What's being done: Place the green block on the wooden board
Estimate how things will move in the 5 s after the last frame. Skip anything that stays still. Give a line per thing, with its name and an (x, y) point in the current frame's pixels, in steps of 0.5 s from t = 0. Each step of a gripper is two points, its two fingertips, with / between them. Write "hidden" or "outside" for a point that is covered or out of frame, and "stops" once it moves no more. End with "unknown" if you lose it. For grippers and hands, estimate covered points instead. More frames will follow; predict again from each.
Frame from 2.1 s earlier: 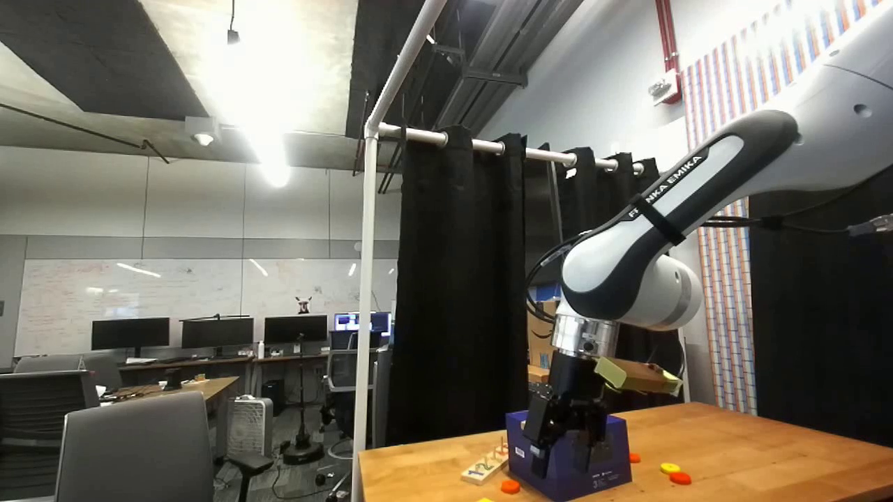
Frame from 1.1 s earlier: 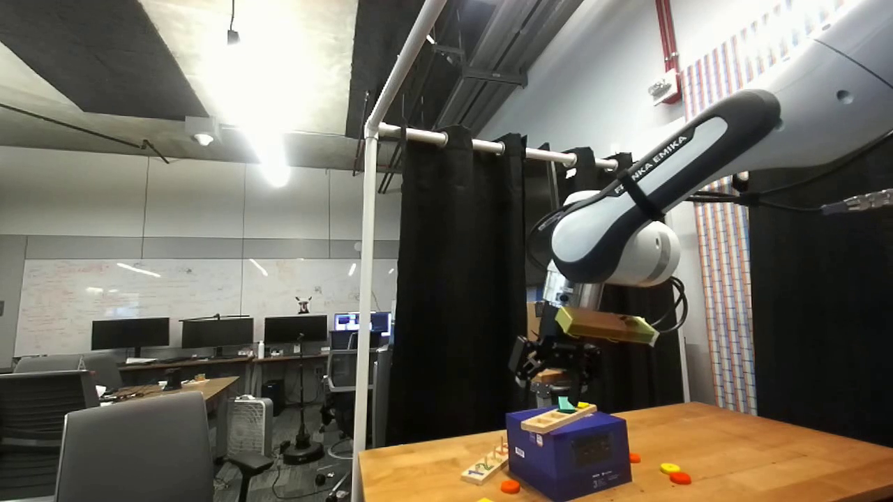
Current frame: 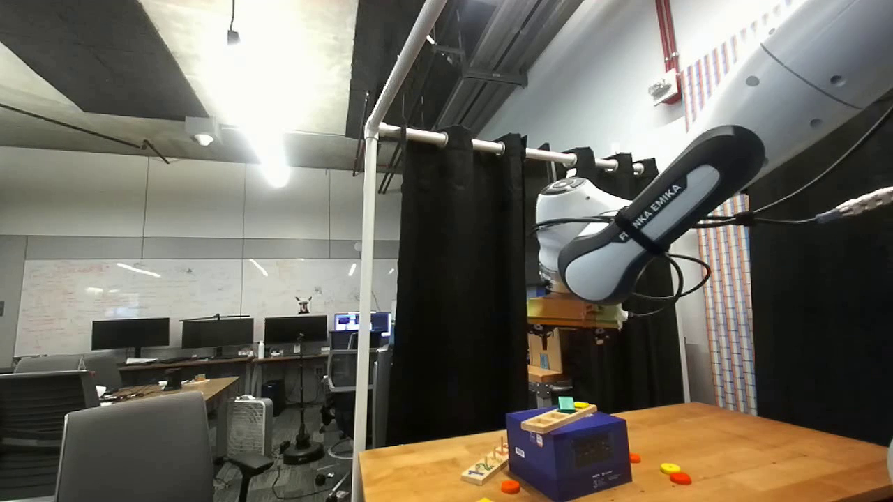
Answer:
gripper: (591, 349)/(547, 346) (593, 362)/(551, 363) (599, 375)/(559, 377) (587, 378)/(548, 378) (586, 392)/(546, 392) (588, 400)/(548, 400) (580, 403)/(560, 403) stops

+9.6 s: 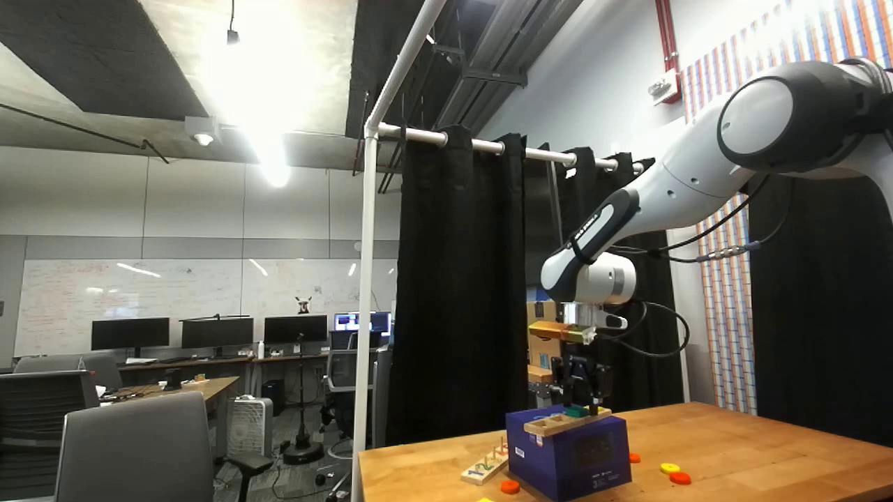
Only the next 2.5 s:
gripper: (593, 414)/(569, 407) (601, 408)/(566, 399) (623, 372)/(578, 368) (675, 373)/(619, 375) (714, 395)/(663, 403) (730, 394)/(689, 406)

